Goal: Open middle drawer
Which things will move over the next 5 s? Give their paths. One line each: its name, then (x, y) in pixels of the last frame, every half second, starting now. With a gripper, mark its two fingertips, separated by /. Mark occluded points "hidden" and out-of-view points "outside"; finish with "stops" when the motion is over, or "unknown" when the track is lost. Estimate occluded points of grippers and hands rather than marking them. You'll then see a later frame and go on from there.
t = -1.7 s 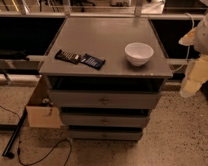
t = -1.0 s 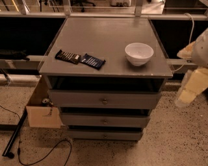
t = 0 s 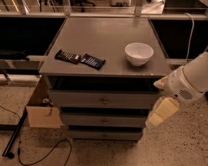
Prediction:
robot gripper: (154, 84)/(149, 125) (147, 100)/(139, 141) (145, 106)/(135, 146) (145, 107)/(132, 147) (145, 108)/(130, 148) (141, 107)/(126, 145) (146, 107)/(129, 142) (149, 106)/(130, 139) (151, 106)/(132, 137) (153, 106)/(134, 136) (153, 107)/(134, 135)

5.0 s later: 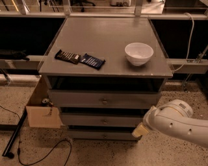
robot gripper: (153, 107)/(134, 135) (152, 108)/(132, 134) (151, 109)/(131, 133) (151, 109)/(130, 133) (151, 109)/(130, 133) (152, 110)/(131, 135) (149, 110)/(130, 135) (148, 109)/(131, 136) (150, 112)/(137, 142) (151, 113)/(139, 143) (148, 113)/(140, 144)

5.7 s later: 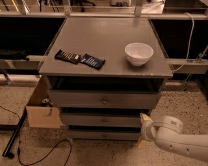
robot gripper: (141, 114)/(139, 146) (130, 115)/(130, 145) (126, 115)/(127, 145) (129, 116)/(130, 146) (130, 113)/(130, 142) (130, 111)/(130, 137) (129, 112)/(129, 134) (129, 115)/(129, 129) (129, 117)/(129, 128) (129, 118)/(129, 129) (130, 119)/(130, 129)

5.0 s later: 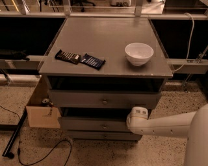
gray wooden drawer: (105, 121) (105, 122) (105, 122) (105, 123) (104, 124) (104, 124) (104, 124) (104, 124) (104, 124) (104, 125) (104, 128)
robot gripper: (130, 119)/(130, 129) (131, 120)/(131, 132) (133, 120)/(133, 134) (134, 121)/(134, 136) (134, 123)/(134, 136) (134, 123)/(134, 136) (134, 124)/(134, 136) (135, 123)/(134, 139) (135, 123)/(135, 142) (136, 125)/(136, 144) (137, 131)/(137, 143)

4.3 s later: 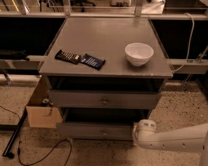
gray wooden drawer: (104, 124) (104, 127) (104, 128) (104, 128) (104, 129) (104, 129) (104, 129) (103, 131) (103, 135) stops
robot gripper: (136, 123)/(135, 144) (137, 129)/(137, 143) (138, 131)/(138, 143) (138, 131)/(138, 144) (138, 131)/(138, 146) (139, 129)/(139, 152) (139, 130)/(140, 154) (141, 137)/(141, 152) (143, 142)/(144, 157) (144, 143)/(145, 158) (144, 143)/(145, 160)

